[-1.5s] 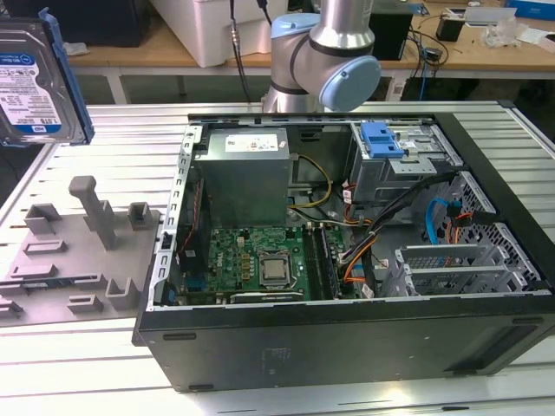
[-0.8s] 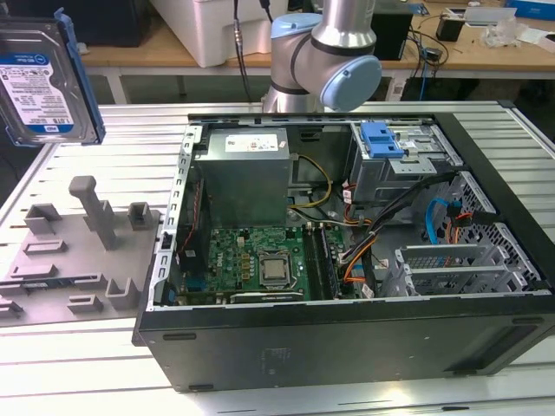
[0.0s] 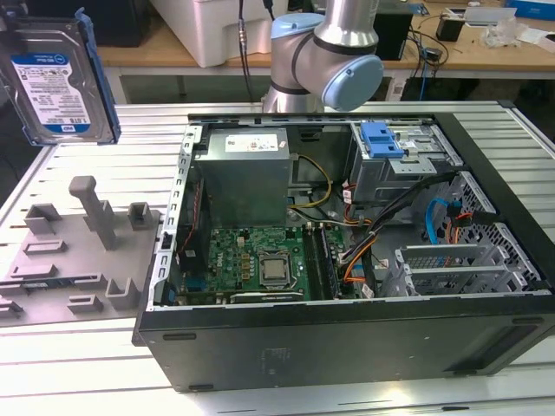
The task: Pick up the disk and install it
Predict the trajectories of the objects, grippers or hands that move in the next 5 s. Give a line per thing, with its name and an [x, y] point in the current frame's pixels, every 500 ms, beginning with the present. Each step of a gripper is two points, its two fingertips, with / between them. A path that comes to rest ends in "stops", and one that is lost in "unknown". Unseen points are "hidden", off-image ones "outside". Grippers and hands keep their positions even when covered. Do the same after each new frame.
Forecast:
hard disk in blue caddy: [52, 82] [67, 82] [83, 82] [98, 82] [115, 82] [132, 82] [147, 83] [158, 83] [158, 84] [158, 86] [159, 90]
gripper: [26, 43]/[16, 53] [41, 43]/[31, 53] [59, 43]/[51, 53] [75, 43]/[69, 53] [94, 44]/[89, 53] [110, 44]/[106, 53] [127, 44]/[124, 54] [137, 45]/[135, 54] [137, 45]/[135, 54] [137, 47]/[135, 57] [137, 51]/[135, 61]

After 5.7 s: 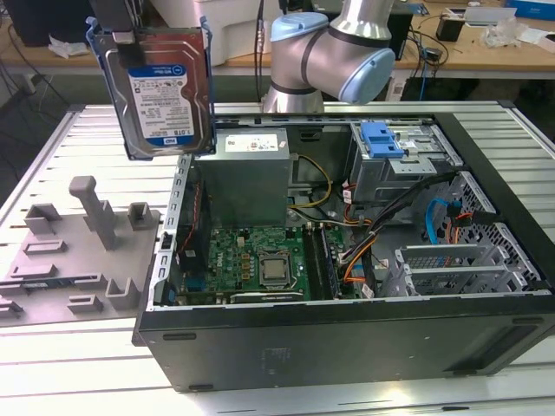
hard disk in blue caddy: [160, 95] [158, 102] [157, 109] [155, 116] [155, 116] [158, 116] [170, 117] [196, 118] [215, 119] [231, 119] [248, 120]
gripper: [139, 55]/[136, 65] [140, 57]/[138, 68] [138, 64]/[135, 75] [135, 70]/[133, 82] [134, 73]/[131, 85] [135, 73]/[132, 85] [150, 73]/[148, 86] [176, 74]/[175, 87] [192, 75]/[193, 87] [212, 76]/[214, 88] [227, 76]/[230, 89]

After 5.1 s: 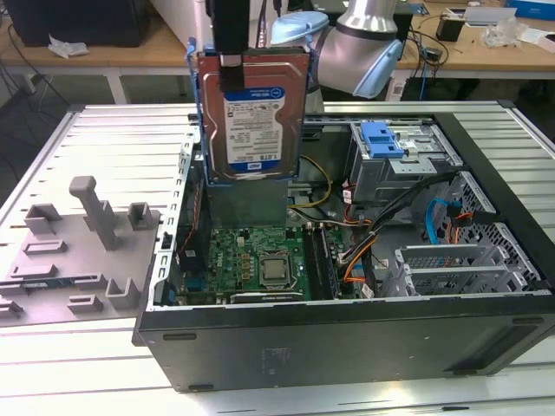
hard disk in blue caddy: [251, 120] [266, 121] [280, 122] [304, 125] [324, 128] [341, 130] [357, 133] [364, 134] [368, 137] [369, 140] [370, 142]
gripper: [231, 77]/[233, 89] [245, 77]/[248, 90] [260, 78]/[264, 91] [286, 81]/[291, 94] [310, 84]/[317, 97] [328, 86]/[336, 99] [343, 88]/[352, 102] [353, 90]/[363, 104] [354, 92]/[364, 106] stops

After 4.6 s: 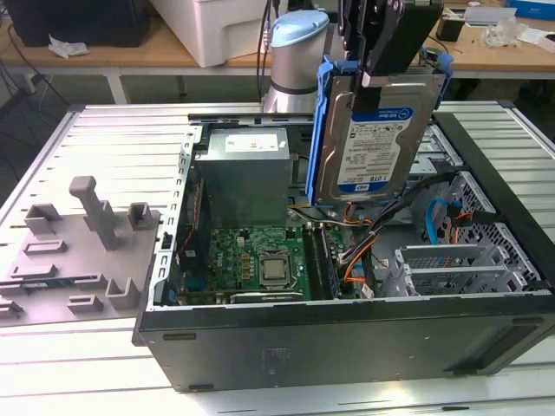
hard disk in blue caddy: [369, 140] [370, 142] [381, 147] [388, 151] [395, 155] [412, 159] [430, 162] [444, 164] [449, 166] stops
gripper: [356, 94]/[365, 108] [357, 95]/[366, 109] [367, 99]/[376, 113] [376, 103]/[386, 118] [384, 107]/[394, 122] [398, 109]/[409, 125] [421, 112]/[434, 128] [440, 115]/[454, 131] stops

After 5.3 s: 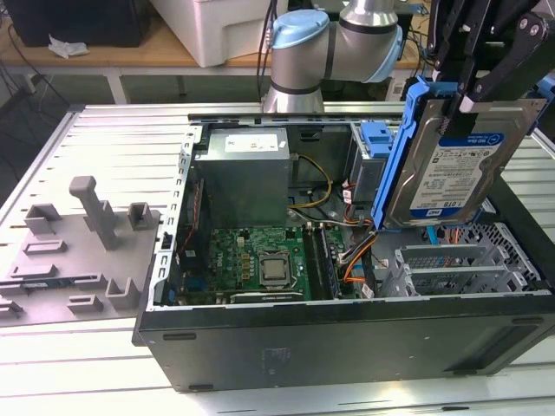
hard disk in blue caddy: [449, 166] [455, 167] [461, 169] [468, 171] [474, 173] [482, 173] [487, 174] [490, 175] [493, 175] stops
gripper: [440, 115]/[454, 131] [442, 117]/[457, 134] [453, 120]/[469, 137] [460, 121]/[475, 138] [465, 121]/[480, 138] [476, 121]/[491, 138] [483, 122]/[499, 139] [484, 122]/[501, 139] stops

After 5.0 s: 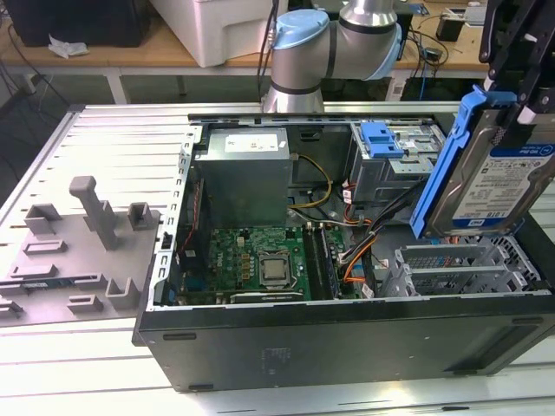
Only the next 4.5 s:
hard disk in blue caddy: [495, 176] [496, 180] [493, 182] [492, 185] [491, 187] [490, 189] [489, 192] [489, 195] [488, 198] [486, 200]
gripper: [487, 123]/[504, 140] [489, 128]/[506, 146] [487, 131]/[503, 148] [485, 134]/[501, 152] [484, 136]/[500, 154] [483, 138]/[499, 156] [482, 141]/[498, 159] [481, 145]/[497, 163] [480, 148]/[496, 166] [479, 150]/[494, 168]

